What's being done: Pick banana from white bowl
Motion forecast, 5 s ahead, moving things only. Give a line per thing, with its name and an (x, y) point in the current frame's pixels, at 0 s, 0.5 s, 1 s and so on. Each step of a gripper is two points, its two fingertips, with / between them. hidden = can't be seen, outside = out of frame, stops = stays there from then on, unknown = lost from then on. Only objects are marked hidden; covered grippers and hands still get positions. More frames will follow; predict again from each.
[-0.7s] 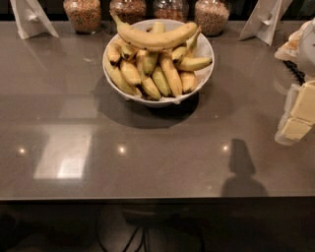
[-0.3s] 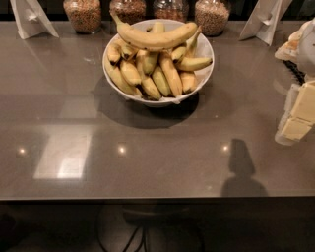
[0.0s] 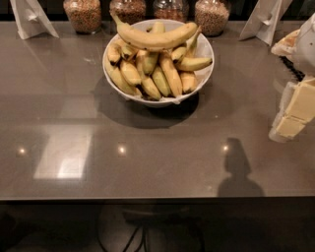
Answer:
yellow banana: (155, 39) (155, 39) (155, 39) (155, 39) (155, 39) (155, 39) (155, 39) (155, 39) (155, 39) (155, 39) (162, 36)
robot gripper: (276, 139)/(273, 51) (242, 121)/(242, 31) (209, 103)/(210, 15) (195, 92)/(196, 6) (184, 82)/(184, 0) (171, 73)/(171, 2) (161, 63)/(161, 12) (156, 57)/(156, 23) (155, 57)/(154, 29) (155, 56)/(153, 31) (161, 53)/(159, 28)

